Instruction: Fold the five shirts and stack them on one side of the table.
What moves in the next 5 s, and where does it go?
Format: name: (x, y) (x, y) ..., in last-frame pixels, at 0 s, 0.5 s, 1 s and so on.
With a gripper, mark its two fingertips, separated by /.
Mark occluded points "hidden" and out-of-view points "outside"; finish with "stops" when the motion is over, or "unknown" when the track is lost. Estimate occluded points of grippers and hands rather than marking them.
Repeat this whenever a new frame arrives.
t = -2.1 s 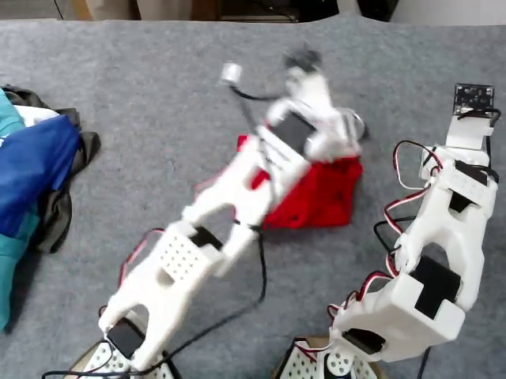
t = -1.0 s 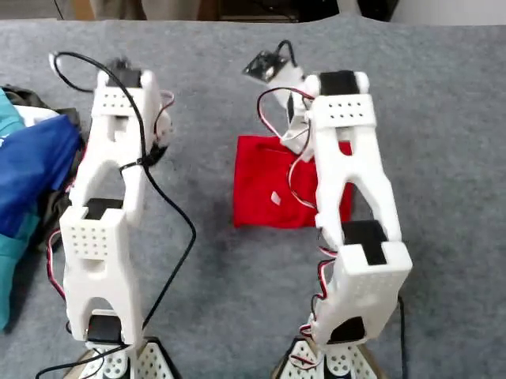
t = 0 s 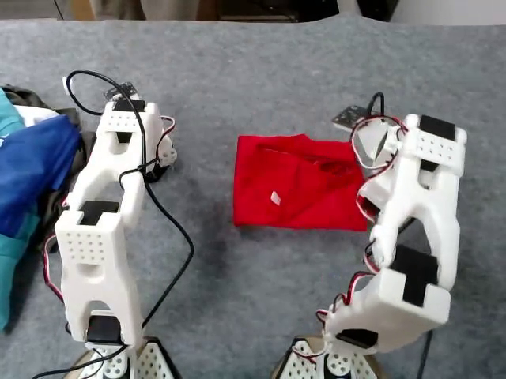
right gripper: (378, 203)/(372, 207) (337, 174)/(330, 178) (307, 167)/(300, 172) (314, 174)/(308, 178) (318, 176)/(311, 181) (314, 177)/(308, 182) (311, 179)/(305, 184) (315, 176)/(309, 180) (331, 181)/(324, 185) (356, 202)/(349, 207) (367, 213)/(361, 217)

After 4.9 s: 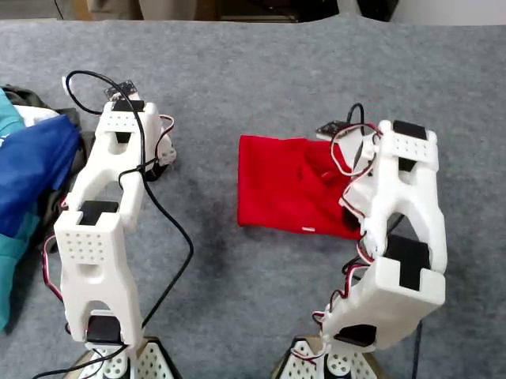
left gripper: (149, 187)/(157, 184) (149, 187)/(157, 184) (149, 187)/(157, 184) (149, 187)/(157, 184) (149, 187)/(157, 184) (149, 187)/(157, 184) (149, 187)/(157, 184) (149, 187)/(157, 184) (217, 156)/(225, 155) (239, 157)/(247, 157) (239, 156)/(247, 156)
right gripper: (364, 220)/(358, 224) (379, 186)/(373, 190) (353, 181)/(347, 186) (345, 174)/(339, 178) (354, 154)/(347, 159) (367, 143)/(361, 148) (340, 144)/(333, 149) (350, 146)/(343, 151) (379, 142)/(373, 147) (374, 181)/(368, 186) (373, 199)/(367, 204)

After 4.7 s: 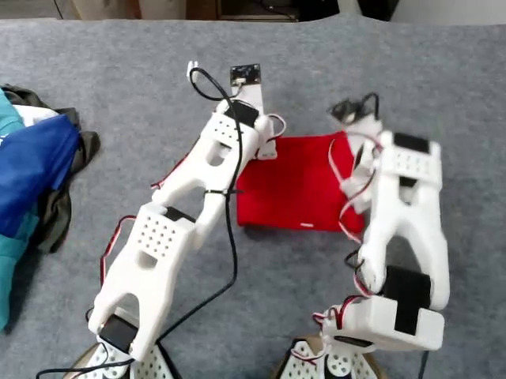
left gripper: (242, 162)/(250, 162) (237, 152)/(245, 152) (236, 157)/(244, 157) (242, 190)/(249, 191) (241, 207)/(249, 208) (246, 197)/(254, 197) (238, 169)/(246, 169) (230, 147)/(238, 147) (226, 141)/(234, 141) (223, 135)/(231, 135) (191, 128)/(198, 128)
right gripper: (368, 201)/(362, 206) (376, 197)/(370, 202) (379, 179)/(373, 184) (364, 154)/(357, 159) (359, 150)/(353, 155) (366, 142)/(360, 147) (367, 150)/(361, 155) (368, 165)/(362, 170) (372, 183)/(366, 187) (376, 200)/(369, 205) (374, 225)/(368, 230)

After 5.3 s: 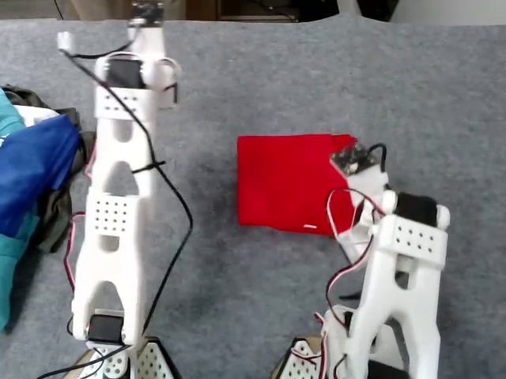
red shirt: (300, 183) (300, 183) (300, 183) (302, 184) (306, 186) (304, 183) (301, 179) (299, 175) (364, 202) (454, 241) (479, 287)
left gripper: (145, 122)/(153, 122) (126, 140)/(134, 140) (118, 167)/(126, 167) (113, 168)/(121, 168) stops
right gripper: (369, 246)/(363, 251) (375, 255)/(366, 256) (364, 238)/(350, 230) (348, 220)/(332, 209) (342, 219)/(333, 212) (334, 214)/(329, 209) (329, 209)/(324, 204) (329, 204)/(324, 199) (391, 234)/(386, 229) (474, 276)/(470, 271) (491, 332)/(488, 325)

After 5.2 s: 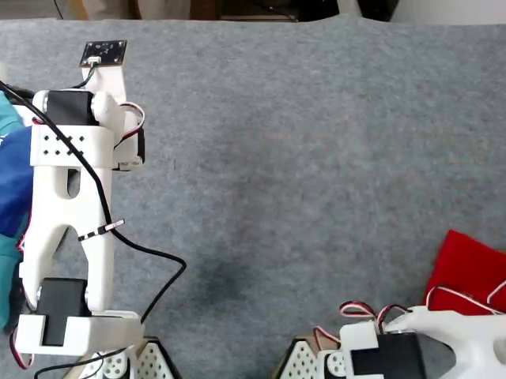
blue shirt with white lettering: (25, 168) (25, 168) (25, 168) (25, 168) (25, 168) (25, 167) (25, 163) (33, 165) (64, 183) (91, 198) (91, 198)
left gripper: (111, 167)/(119, 167) (111, 167)/(119, 167) (99, 168)/(107, 167) (91, 168)/(99, 167) outside outside outside (65, 114)/(71, 110) (152, 144)/(165, 143) (221, 164)/(239, 166) (4, 195)/(21, 182)
right gripper: (493, 349)/(490, 342) (494, 353)/(489, 334) (496, 335)/(487, 316) (460, 289)/(448, 275) (369, 203)/(354, 199) (321, 156)/(305, 156) (313, 149)/(299, 150) (337, 147)/(324, 146) (393, 152)/(380, 148) (432, 159)/(420, 153) (319, 161)/(300, 164)

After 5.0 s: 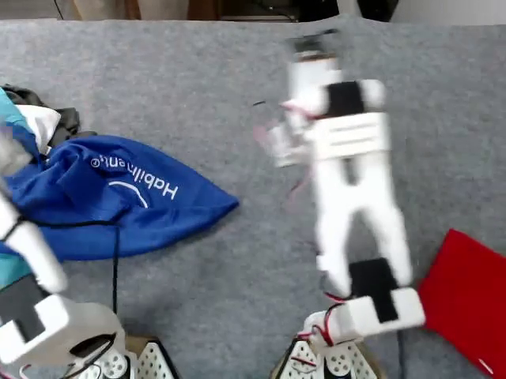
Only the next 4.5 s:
blue shirt with white lettering: (91, 198) (91, 200) (91, 201) (95, 186) (187, 186) (228, 189) stops
left gripper: (4, 195)/(21, 182) (0, 247)/(8, 229) (0, 247)/(8, 229) (0, 247)/(8, 229) outside (13, 195)/(31, 170) (32, 187)/(55, 163) (43, 199)/(66, 176) (47, 206)/(73, 186) (47, 206)/(73, 186)
right gripper: (319, 161)/(300, 164) (213, 201)/(188, 210) (209, 212)/(201, 216) (223, 172)/(216, 174) (338, 150)/(330, 150) (379, 159)/(359, 156) (345, 152)/(322, 152) (288, 181)/(264, 181) (277, 195)/(254, 197) (282, 197)/(262, 197)

